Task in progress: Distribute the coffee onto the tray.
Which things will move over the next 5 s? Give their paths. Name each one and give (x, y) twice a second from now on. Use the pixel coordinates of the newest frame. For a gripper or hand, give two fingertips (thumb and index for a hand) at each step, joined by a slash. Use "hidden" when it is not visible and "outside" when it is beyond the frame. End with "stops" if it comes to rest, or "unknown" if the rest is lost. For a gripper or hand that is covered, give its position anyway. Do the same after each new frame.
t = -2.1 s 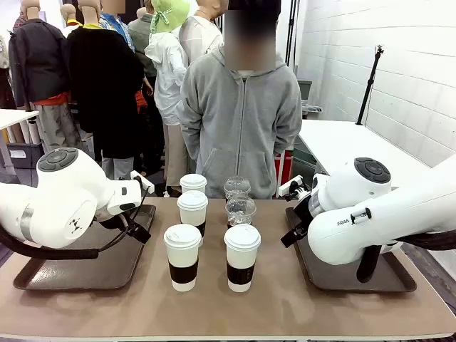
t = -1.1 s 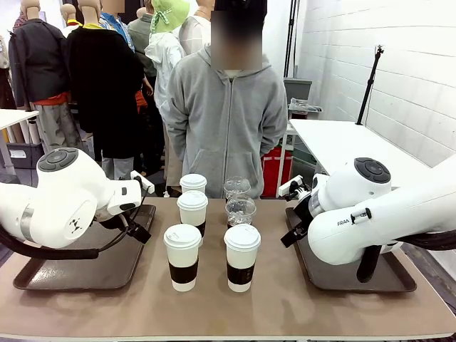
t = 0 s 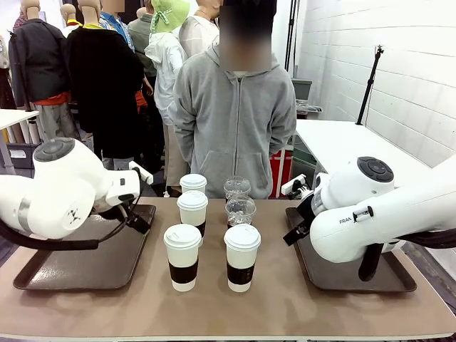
hand on the left: outside outside outside outside outside outside outside outside outside (182, 151)/(167, 160) (196, 207)/(173, 219)
robot's left gripper: (147, 234)/(125, 220) (144, 205)/(121, 191) (145, 189)/(122, 175) (144, 189)/(121, 175) (142, 184)/(124, 169) (133, 189)/(124, 173) stops
robot's right gripper: (308, 229)/(287, 242) (311, 214)/(290, 227) (314, 194)/(293, 209) (312, 185)/(293, 199) (314, 183)/(299, 195) (307, 184)/(297, 197) (305, 181)/(295, 194) (306, 182)/(297, 195) stops

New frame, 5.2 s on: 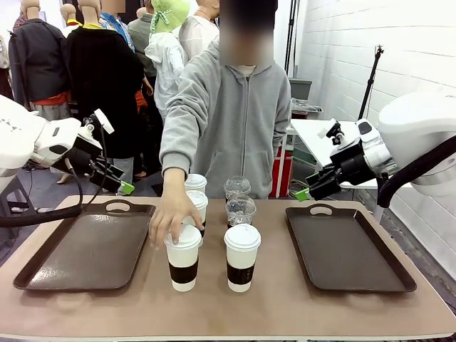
white lidded paper cup with black sleeve: (183, 256) (184, 254) (187, 200) (181, 153) (134, 147) (80, 176) (60, 206) (51, 224) (48, 232) stops
hand on the left: (202, 229)/(175, 243) (202, 225)/(181, 243) (201, 169)/(178, 184) (193, 124)/(170, 131) (148, 134)/(126, 128) (96, 161)/(73, 157) (71, 191)/(38, 187) (62, 206)/(25, 203) (60, 208)/(14, 212) (140, 182)/(121, 186) outside
robot's right gripper: (307, 183)/(298, 196) (307, 183)/(298, 196) (307, 183)/(298, 196) (310, 182)/(300, 195) (301, 174)/(295, 186) (299, 175)/(298, 186) (298, 175)/(297, 186) (291, 178)/(290, 189) (283, 176)/(282, 188) (279, 181)/(282, 192) (279, 180)/(282, 191)

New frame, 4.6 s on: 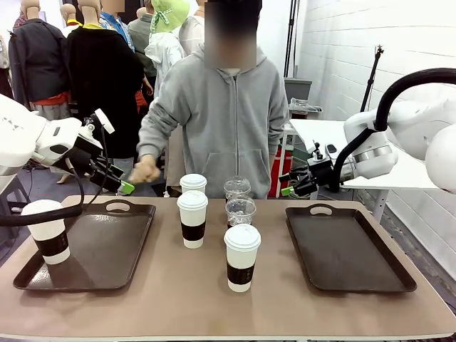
hand on the left: (156, 177)/(142, 181) outside outside outside outside outside (179, 190)/(173, 197) (169, 181)/(160, 190) (188, 189)/(171, 198) (196, 202)/(189, 214) (191, 198)/(183, 207)
robot's right gripper: (279, 181)/(282, 192) (279, 180)/(282, 191) (271, 186)/(273, 197) (263, 189)/(265, 200) (256, 192)/(258, 202) (251, 196)/(254, 206) (247, 198)/(251, 208) (244, 199)/(248, 209) (239, 201)/(244, 212) (237, 201)/(241, 211) (234, 202)/(238, 212)

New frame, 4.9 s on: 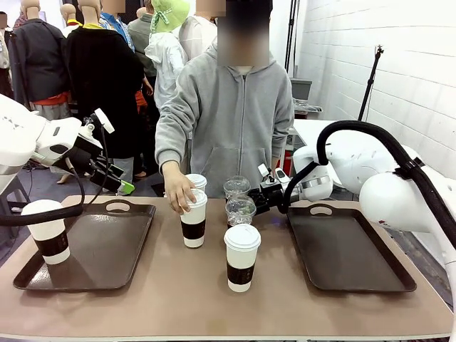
white lidded paper cup with black sleeve: (192, 217) (167, 200) (141, 183) (113, 180) (82, 198) (68, 209) stops
clear plastic cup of iced coffee: (237, 200) (239, 196) (241, 192) (252, 186) (278, 178) (290, 178) (294, 183) (308, 188) (322, 193) (327, 198) (328, 202)
hand on the left: (195, 201)/(189, 211) (174, 184)/(158, 191) (154, 167)/(128, 170) (129, 165)/(98, 164) (99, 184)/(67, 179) (85, 193)/(51, 191) (108, 184)/(87, 186) (156, 184)/(147, 190) (187, 191)/(182, 199) outside outside
robot's right gripper: (235, 202)/(238, 212) (233, 203)/(236, 211) (235, 201)/(237, 208) (245, 183)/(248, 189) (273, 175)/(277, 181) (288, 183)/(292, 191) (289, 185)/(293, 192) (305, 192)/(308, 199) (321, 195)/(323, 203) (324, 201)/(324, 209) (326, 204)/(326, 212)

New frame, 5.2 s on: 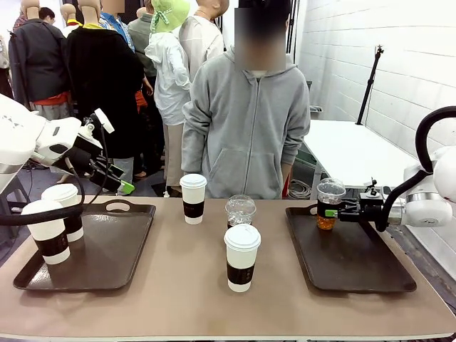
white lidded paper cup with black sleeve: (193, 198) (193, 198) (193, 198) (193, 198) (193, 198) (193, 198) (185, 186) (177, 173) (114, 167) (90, 191) (86, 196)
hand on the left: outside outside outside (192, 162)/(179, 185) (193, 170)/(182, 190) (194, 177)/(185, 194) (187, 167)/(177, 184) (181, 156)/(170, 173) (128, 158)/(103, 145) (104, 175)/(81, 172) (107, 179)/(89, 176)
robot's right gripper: (326, 205)/(326, 213) (326, 204)/(325, 212) (330, 203)/(329, 211) (342, 205)/(340, 213) (351, 207)/(349, 214) (350, 207)/(349, 214) (351, 207)/(349, 214) (358, 214)/(355, 221) (360, 223)/(358, 230) (356, 230)/(357, 239) (344, 231)/(347, 243)

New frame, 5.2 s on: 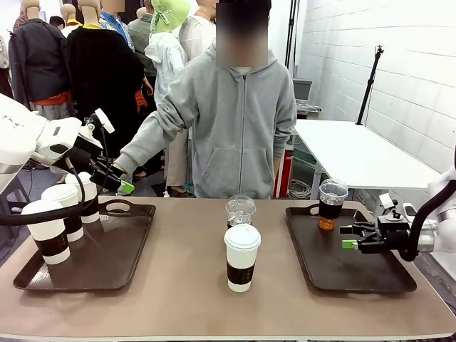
hand on the left: (108, 181)/(93, 178) (202, 186)/(192, 192) (199, 190)/(190, 195) (197, 194)/(189, 199) (194, 197)/(186, 201) (192, 198)/(184, 202) (189, 198)/(181, 203) (187, 199)/(179, 204) (186, 199)/(178, 204) (184, 198)/(176, 203) (181, 197)/(174, 202)
hand on the right: outside outside outside outside outside outside outside (304, 166)/(311, 171) (303, 135)/(314, 139) (261, 167)/(275, 175) (240, 201)/(254, 214)
robot's right gripper: (339, 232)/(342, 244) (321, 232)/(325, 245) (311, 228)/(314, 242) (311, 230)/(314, 244) (312, 230)/(314, 244) (311, 229)/(313, 243) (302, 224)/(306, 239) (291, 222)/(296, 237) (282, 223)/(287, 239) (272, 220)/(276, 236) (270, 219)/(274, 235)

